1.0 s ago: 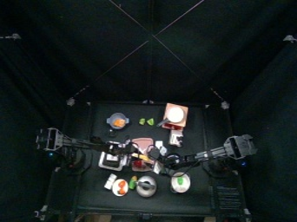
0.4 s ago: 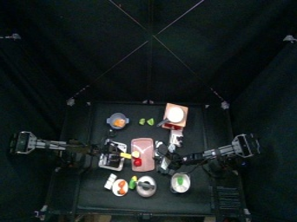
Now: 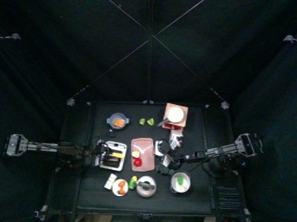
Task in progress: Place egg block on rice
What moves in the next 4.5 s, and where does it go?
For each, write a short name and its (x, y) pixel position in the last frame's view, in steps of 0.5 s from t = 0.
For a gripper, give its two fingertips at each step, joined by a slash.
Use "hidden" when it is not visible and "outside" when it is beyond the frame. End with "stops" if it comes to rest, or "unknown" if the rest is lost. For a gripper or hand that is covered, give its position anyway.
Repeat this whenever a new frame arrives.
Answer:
robot's left gripper: (116, 151)/(115, 159) (113, 152)/(113, 159) (112, 153)/(111, 161) (112, 152)/(111, 160) (112, 151)/(111, 160) (112, 151)/(111, 160) (114, 154)/(113, 159) stops

